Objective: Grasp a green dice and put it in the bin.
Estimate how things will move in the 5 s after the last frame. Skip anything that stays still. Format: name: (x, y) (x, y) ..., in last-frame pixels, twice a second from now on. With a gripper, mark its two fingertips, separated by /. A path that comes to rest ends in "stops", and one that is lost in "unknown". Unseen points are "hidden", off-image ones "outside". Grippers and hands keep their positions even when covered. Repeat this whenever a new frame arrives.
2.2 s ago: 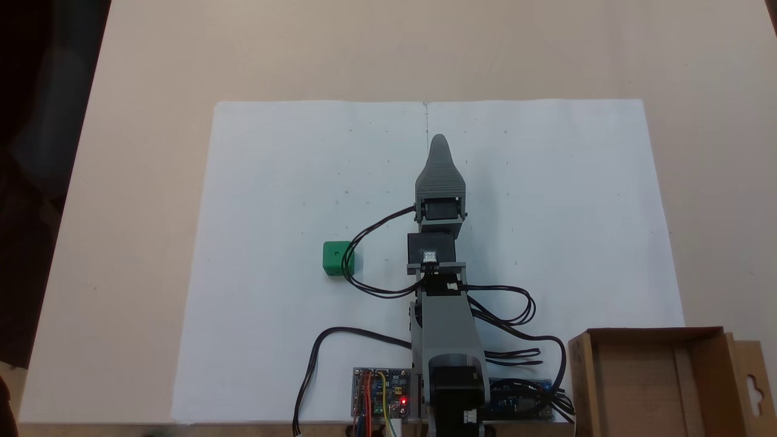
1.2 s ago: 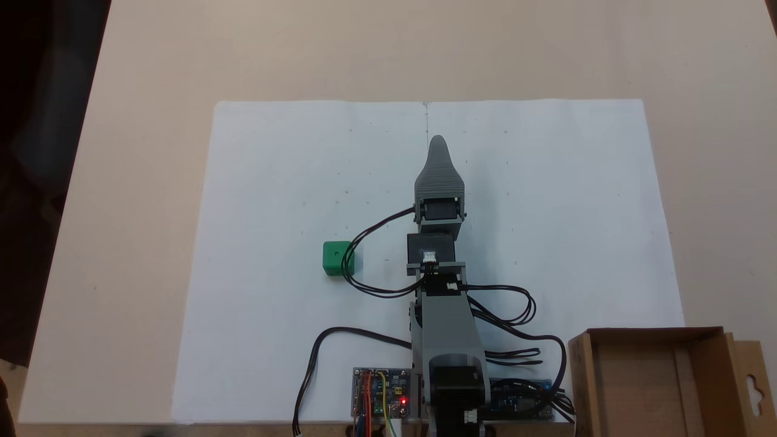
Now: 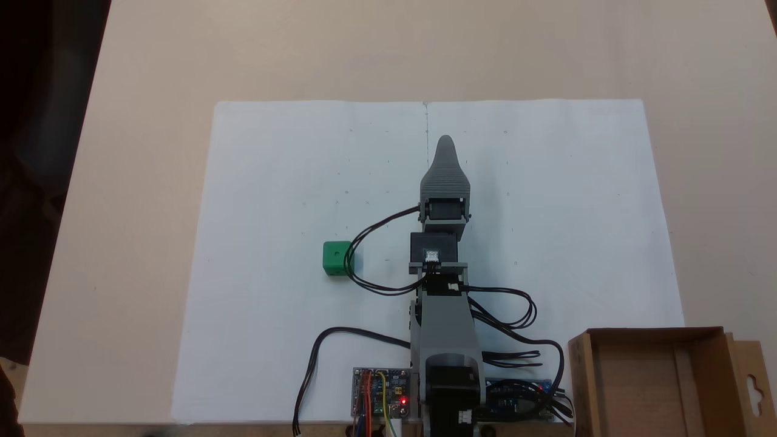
grey robot gripper: (446, 137)/(444, 143) (452, 137)/(450, 143) (440, 119)/(440, 128) (430, 149)/(429, 160) (403, 201)/(402, 216) (378, 208)/(377, 235) (352, 210)/(353, 248) (348, 218)/(349, 260) (359, 229)/(361, 271) (365, 238)/(368, 280) (353, 240)/(358, 282)

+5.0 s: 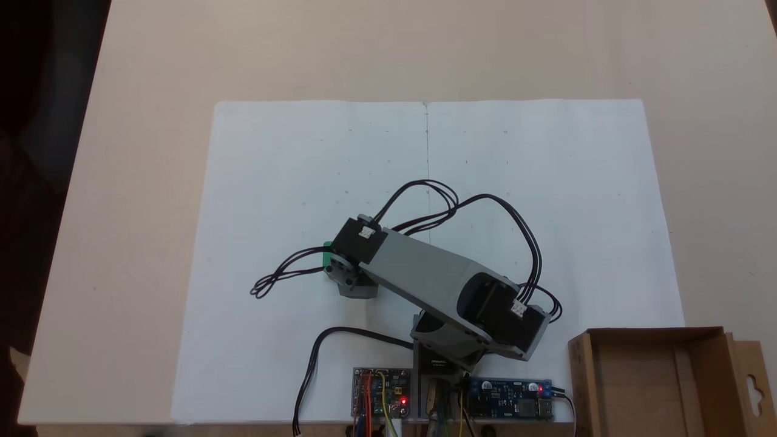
grey robot gripper: (353, 240)/(358, 282) (339, 237)/(342, 278) (337, 238)/(341, 277) (335, 239)/(339, 277) (336, 242)/(339, 276) (337, 245)/(339, 275) (338, 248)/(339, 274) (339, 249)/(340, 274) (342, 249)/(345, 274) (354, 234)/(354, 260) (455, 236)/(446, 256)

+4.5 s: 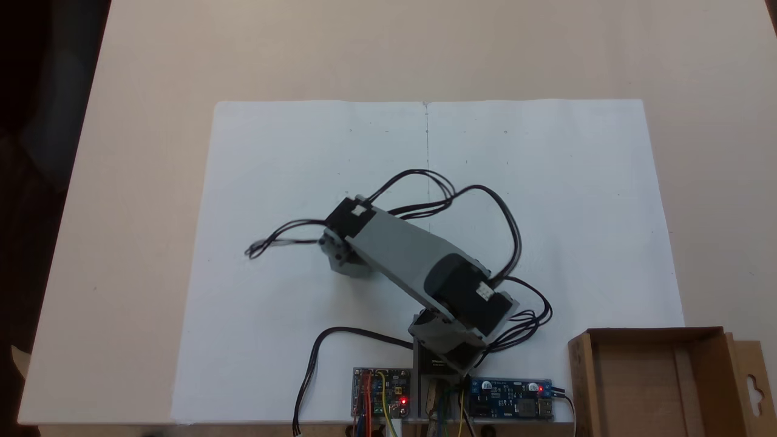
grey robot gripper: (354, 234)/(354, 260) (455, 236)/(446, 256) (555, 238)/(537, 252) (656, 240)/(629, 249) (656, 292)/(629, 296) (657, 344)/(630, 342) (668, 376)/(630, 370) (700, 354)/(648, 352) (711, 255)/(670, 265) (603, 113)/(587, 134) (494, 82)/(490, 101)

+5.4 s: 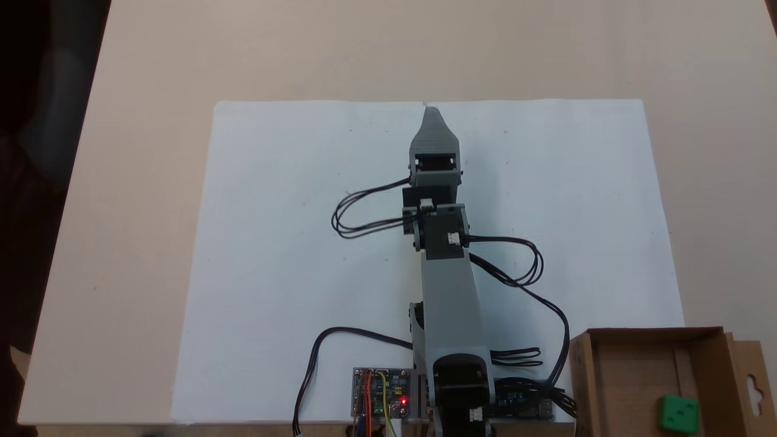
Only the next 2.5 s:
grey robot gripper: (432, 109)/(432, 121) (446, 134)/(446, 142) (445, 145)/(445, 153) (446, 136)/(446, 143) stops

